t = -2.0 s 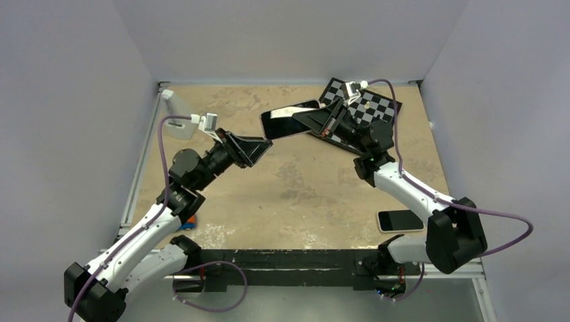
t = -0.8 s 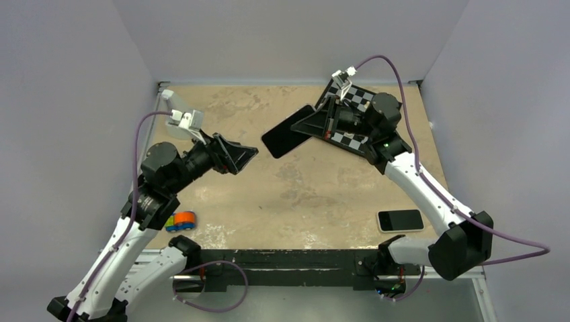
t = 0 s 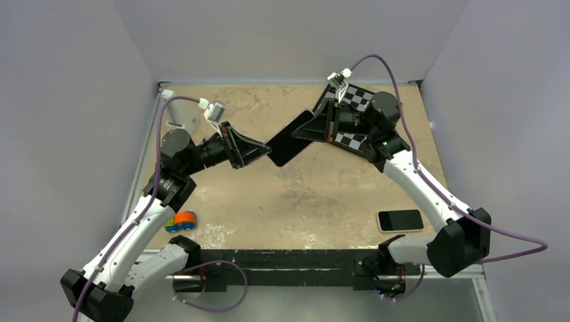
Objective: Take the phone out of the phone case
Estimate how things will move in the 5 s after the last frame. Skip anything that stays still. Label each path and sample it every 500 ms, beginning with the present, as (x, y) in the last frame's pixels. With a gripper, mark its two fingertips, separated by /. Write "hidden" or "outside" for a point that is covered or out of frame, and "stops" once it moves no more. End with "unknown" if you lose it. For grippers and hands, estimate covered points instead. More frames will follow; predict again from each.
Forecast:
black smartphone: (292, 139) (295, 147) (297, 154) (295, 147) (294, 138) (293, 135) (292, 133) (291, 131) (288, 123) (291, 132) (293, 128)
clear phone case with white ring: (292, 139) (295, 147) (297, 154) (295, 147) (294, 138) (293, 135) (292, 133) (291, 131) (288, 123) (291, 132) (293, 128)
robot's left gripper: (268, 146)/(270, 148) (276, 164)/(276, 167) (277, 168)/(276, 172) (279, 165)/(277, 169) (279, 159)/(277, 163) (278, 156)/(277, 160) (278, 155)/(278, 159) (277, 152)/(278, 156) (266, 141)/(268, 144) (265, 156)/(271, 161) (276, 165)/(278, 165)
robot's right gripper: (292, 134)/(292, 133) (296, 148)/(296, 148) (299, 150)/(298, 149) (294, 141)/(293, 140) (288, 129)/(286, 130) (284, 125)/(283, 125) (280, 122)/(279, 123) (279, 120)/(278, 121) (278, 109)/(277, 110) (282, 118)/(282, 119) (285, 114)/(285, 115)

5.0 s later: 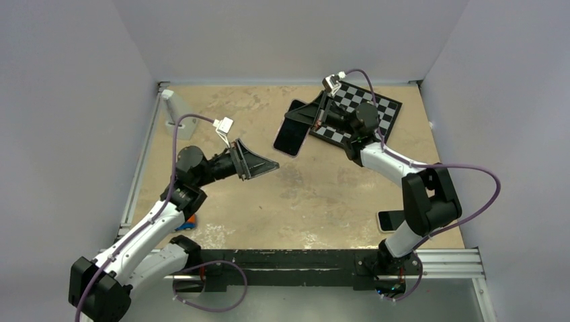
black smartphone: (293, 128) (293, 128) (294, 126) (294, 126) (294, 126) (293, 125) (293, 127) (290, 134) (284, 134) (277, 129) (270, 126)
clear phone case with white ring: (293, 128) (293, 128) (294, 126) (294, 126) (294, 126) (293, 125) (293, 127) (290, 134) (284, 134) (277, 129) (270, 127)
robot's left gripper: (276, 164)/(278, 163) (276, 148)/(276, 146) (276, 149)/(277, 147) (278, 150)/(278, 148) (276, 150)/(276, 147) (278, 149)/(279, 146) (278, 147)/(280, 144) (283, 154)/(284, 154) (287, 156)/(287, 156) (279, 147)/(279, 147) (275, 145)/(275, 144)
robot's right gripper: (286, 115)/(285, 115) (286, 115)/(285, 115) (286, 113)/(286, 114) (287, 112)/(286, 113) (286, 113)/(286, 114) (286, 112)/(285, 113) (284, 114)/(284, 115) (280, 124)/(280, 124) (273, 127)/(274, 127) (298, 140)/(300, 139) (280, 151)/(282, 152)

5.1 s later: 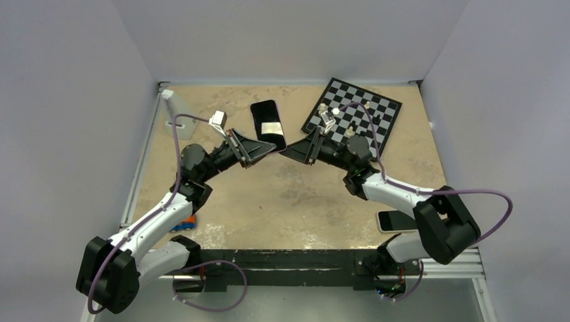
black smartphone: (268, 125) (267, 128) (255, 132) (239, 124) (238, 116) (239, 122) (243, 131) stops
clear phone case with white ring: (268, 126) (270, 164) (266, 164) stops
robot's left gripper: (275, 145)/(275, 145) (275, 147)/(275, 146) (262, 148)/(263, 147) (251, 135)/(252, 133) (251, 119)/(251, 117) (247, 128)/(252, 113) (251, 139)/(255, 118) (258, 138)/(264, 117) (241, 136)/(255, 120) (241, 149)/(260, 147) (236, 154)/(254, 149)
robot's right gripper: (280, 149)/(281, 151) (273, 148)/(273, 148) (287, 158)/(298, 161) (287, 167)/(302, 169) (292, 175)/(306, 177) (291, 174)/(305, 176) (289, 174)/(302, 177) (289, 175)/(302, 177) (289, 174)/(302, 177) (285, 171)/(297, 175) (272, 154)/(284, 160)

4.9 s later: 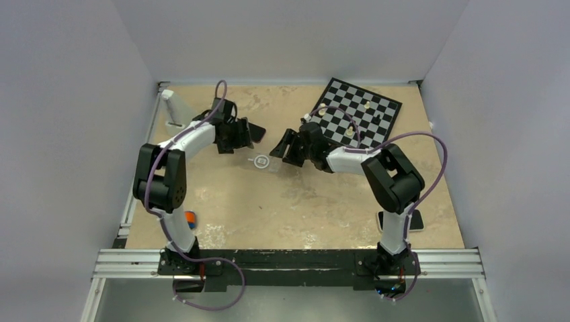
clear phone case with white ring: (265, 163) (265, 162) (264, 162) (282, 164) (302, 167) (312, 168) stops
smartphone in white case: (400, 221) (400, 221) (400, 221) (400, 221) (400, 221) (400, 221) (400, 221) (400, 221) (399, 217) (401, 212) (394, 203)
robot's left gripper: (234, 152)/(252, 147) (241, 155)/(259, 150) (250, 152)/(263, 147) (236, 150)/(257, 143) (257, 162)/(275, 153) (281, 166)/(301, 159) (272, 148)/(294, 147) (273, 152)/(294, 153) (276, 153)/(296, 154) (276, 152)/(295, 153) (274, 150)/(293, 150)
robot's right gripper: (272, 154)/(283, 159) (271, 154)/(283, 160) (272, 153)/(284, 158) (279, 150)/(293, 155) (311, 140)/(326, 145) (339, 155)/(356, 165) (383, 169)/(395, 192) (409, 203)/(410, 229) (402, 208)/(407, 230) (399, 206)/(410, 221) (388, 194)/(401, 209)

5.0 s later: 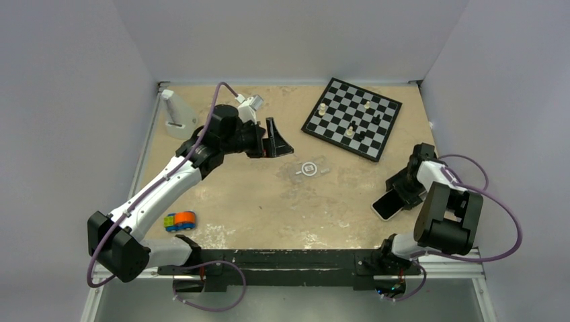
smartphone in white case: (393, 202) (388, 198) (371, 186) (350, 173) (323, 168) (302, 171) (295, 174) (287, 172) (272, 152) (290, 151) (296, 148)
robot's left gripper: (274, 150)/(293, 150) (275, 149)/(293, 149) (275, 149)/(293, 150) (280, 153)/(294, 156) (270, 153)/(285, 148) (277, 163)/(288, 159) (282, 170)/(287, 169) (284, 170)/(286, 169) (260, 151)/(262, 150) (277, 150)/(278, 150) (280, 149)/(280, 148)
robot's right gripper: (388, 194)/(400, 209) (386, 191)/(399, 205) (369, 174)/(380, 188) (349, 170)/(356, 182) (313, 161)/(327, 155) (290, 179)/(303, 163) (284, 182)/(297, 166) (283, 182)/(300, 166) (296, 185)/(320, 179) (319, 167)/(332, 170) (307, 162)/(311, 161)

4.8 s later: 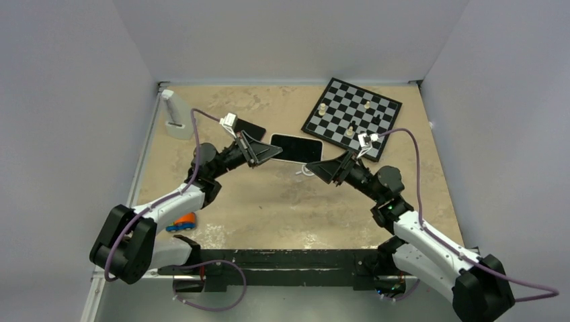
smartphone in white case: (296, 149) (296, 148) (297, 145) (298, 145) (311, 154) (311, 169) (305, 173) (304, 171) (305, 163) stops
robot's left gripper: (281, 149)/(281, 148) (281, 149)/(281, 148) (283, 147)/(283, 147) (285, 150)/(285, 149) (251, 158)/(269, 159) (279, 181)/(286, 189) (282, 183)/(288, 190) (290, 187)/(291, 188) (295, 178)/(295, 179) (287, 178)/(290, 182) (287, 181)/(288, 184)
robot's right gripper: (307, 164)/(312, 163) (311, 154)/(312, 154) (312, 145)/(312, 145) (311, 141)/(311, 142) (324, 148)/(326, 148) (318, 160)/(319, 159) (311, 166)/(311, 165) (307, 166)/(308, 161) (308, 150)/(307, 147) stops

